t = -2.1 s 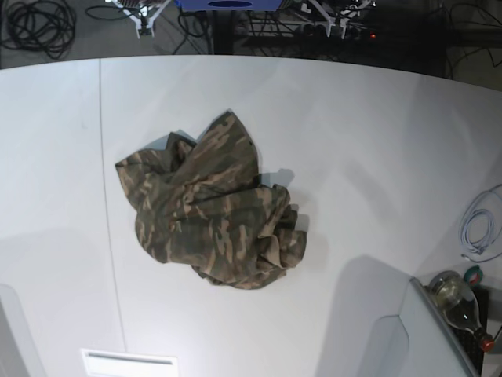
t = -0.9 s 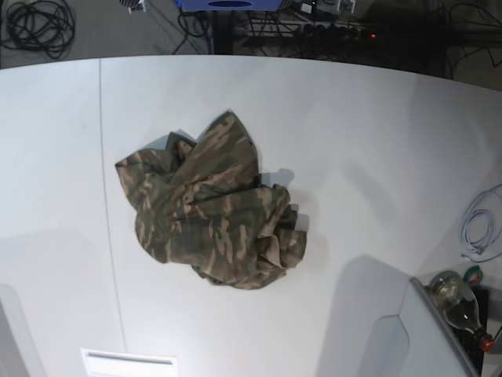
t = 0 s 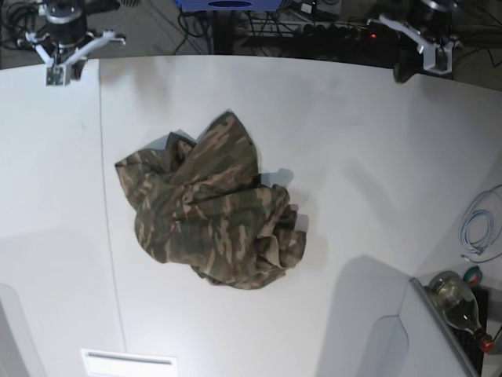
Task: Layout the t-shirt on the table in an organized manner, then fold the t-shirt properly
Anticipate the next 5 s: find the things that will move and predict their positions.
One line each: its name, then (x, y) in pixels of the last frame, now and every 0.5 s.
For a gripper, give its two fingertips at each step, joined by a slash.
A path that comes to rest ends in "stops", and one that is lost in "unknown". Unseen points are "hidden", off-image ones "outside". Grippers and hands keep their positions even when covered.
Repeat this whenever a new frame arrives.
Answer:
camouflage t-shirt: (213, 209) (213, 209) (213, 209) (213, 209) (213, 209) (212, 209) (210, 210) (200, 210) (206, 202) (206, 199) (202, 202)
robot's left gripper: (396, 83)/(396, 83) (400, 155)/(400, 155) (439, 124)/(432, 126) (453, 141)/(439, 145) (453, 141)/(439, 145) (449, 143)/(435, 146) (304, 201)/(289, 192) (283, 227)/(269, 219) (324, 214)/(323, 213) (335, 146)/(333, 144) (302, 274)/(301, 272)
robot's right gripper: (78, 84)/(77, 84) (188, 158)/(162, 165) (231, 157)/(198, 164) (263, 184)/(226, 194) (291, 200)/(256, 212) (277, 205)/(274, 205) (234, 171)/(232, 171) (159, 155)/(158, 155) (94, 168)/(93, 168) (97, 165)/(95, 165) (89, 269)/(88, 269)

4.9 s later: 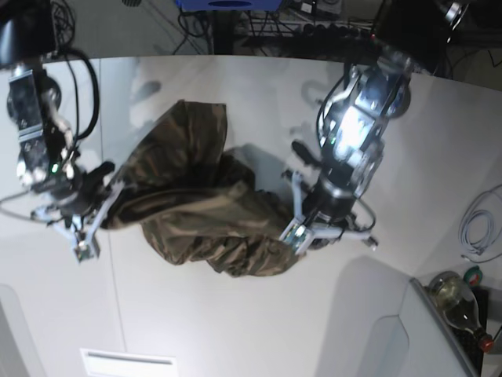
camouflage t-shirt: (204, 200) (197, 211) (190, 222) (179, 219) (162, 209) (155, 204) (145, 202) (128, 199) (126, 199) stops
robot's left gripper: (319, 238)/(317, 237) outside (347, 203)/(345, 202) (280, 120)/(278, 119) (312, 126)/(272, 89) (266, 269)/(266, 268) (258, 229)/(258, 229) (369, 230)/(369, 230) (473, 156)/(473, 156) (472, 147)/(472, 147) (428, 155)/(427, 155)
robot's right gripper: (103, 219)/(102, 220) outside (78, 206)/(77, 206) (43, 177)/(41, 177) (51, 193)/(16, 191) (138, 174)/(135, 175) (91, 148)/(90, 148) (63, 207)/(57, 209) (240, 196)/(208, 218) (236, 193)/(207, 210) (226, 202)/(225, 203)

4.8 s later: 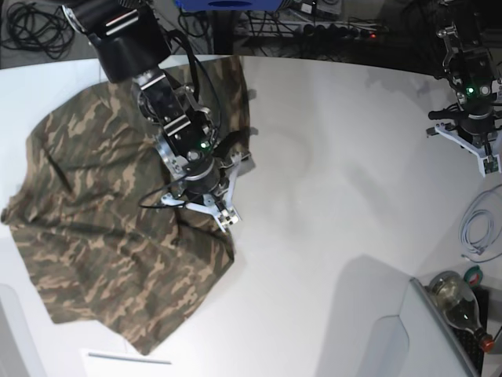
camouflage t-shirt: (125, 199) (121, 199) (114, 201) (110, 199) (105, 196) (100, 194) (100, 194) (100, 194) (101, 194) (108, 191) (200, 171)
robot's left gripper: (472, 147)/(471, 147) (333, 177)/(333, 177) (232, 180)/(232, 180) (177, 127)/(177, 127) (204, 127)/(204, 127) (258, 186)/(258, 186) (263, 185)/(263, 185) (394, 181)/(394, 181) (438, 170)/(438, 170) (463, 158)/(463, 158) (497, 176)/(497, 176)
robot's right gripper: (218, 207)/(218, 207) (203, 207)/(202, 207) (146, 224)/(145, 224) (143, 197)/(142, 197) (145, 202)/(144, 202) (117, 193)/(116, 193) (109, 183)/(108, 183) (108, 167)/(87, 170) (198, 171)/(168, 184) (208, 173)/(207, 173) (304, 242)/(304, 243)

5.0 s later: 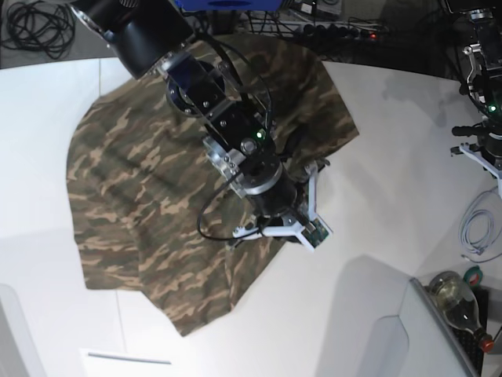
camouflage t-shirt: (200, 171) (200, 171) (200, 171) (208, 175) (207, 176) (186, 174) (179, 172) (180, 173) (180, 174) (174, 178) (164, 189)
robot's left gripper: (497, 176)/(497, 176) (392, 201)/(377, 201) (321, 198)/(292, 199) (298, 196)/(297, 196) (350, 230)/(348, 230) (349, 187)/(348, 186) (388, 196)/(348, 167) (444, 192)/(409, 191) (287, 225)/(277, 221) (269, 244)/(269, 244) (313, 284)/(313, 284)
robot's right gripper: (304, 242)/(304, 243) (260, 137)/(227, 157) (207, 114)/(167, 131) (174, 113)/(170, 114) (115, 162)/(114, 162) (94, 178)/(93, 179) (66, 171)/(66, 171) (67, 172)/(67, 173) (64, 172)/(63, 172) (61, 178)/(61, 179) (46, 211)/(46, 211)

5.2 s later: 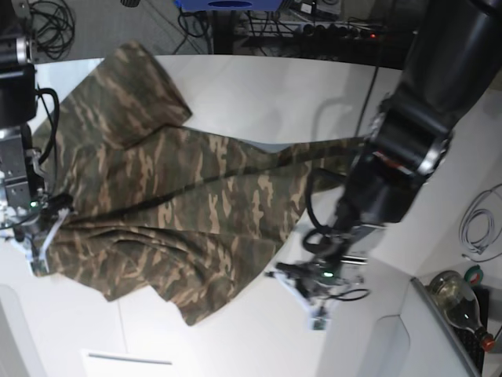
camouflage t-shirt: (161, 194) (157, 196) (157, 196) (157, 196) (157, 196) (157, 195) (157, 194) (157, 194) (159, 202) (169, 243) (129, 342)
robot's left gripper: (311, 290)/(311, 290) (410, 168)/(410, 168) (397, 120)/(375, 122) (402, 132)/(377, 137) (377, 149)/(352, 152) (360, 155)/(359, 155) (361, 157)/(360, 157) (361, 155)/(361, 155) (366, 157)/(365, 157) (361, 269)/(360, 269) outside
robot's right gripper: (37, 243)/(36, 243) (63, 188)/(37, 188) (77, 161)/(51, 161) (77, 160)/(51, 160) (77, 159)/(52, 159) (62, 156)/(42, 147) (73, 123)/(57, 112) (86, 130)/(70, 120) (86, 120)/(85, 120) (36, 255)/(35, 255) outside

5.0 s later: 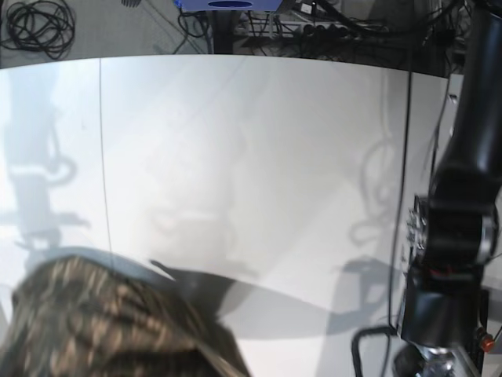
camouflage t-shirt: (129, 342) (133, 373) (153, 317) (172, 260) (176, 246) (177, 242) (177, 240) (183, 238) (185, 232) stops
robot's left gripper: outside outside (361, 238)/(360, 238) (358, 184)/(357, 184) (360, 174)/(357, 173) (435, 195)/(409, 196) (352, 161)/(351, 161) (372, 163)/(372, 163) (416, 171)/(416, 171) (428, 131)/(393, 145) (386, 154)/(368, 162)
robot's right gripper: outside outside (40, 186)/(39, 186) (43, 165)/(42, 165) (50, 148)/(35, 139) (37, 157)/(23, 151) (46, 164)/(45, 164) (57, 134)/(57, 134) (53, 141)/(53, 141) (62, 133)/(38, 123) (62, 126)/(38, 116)

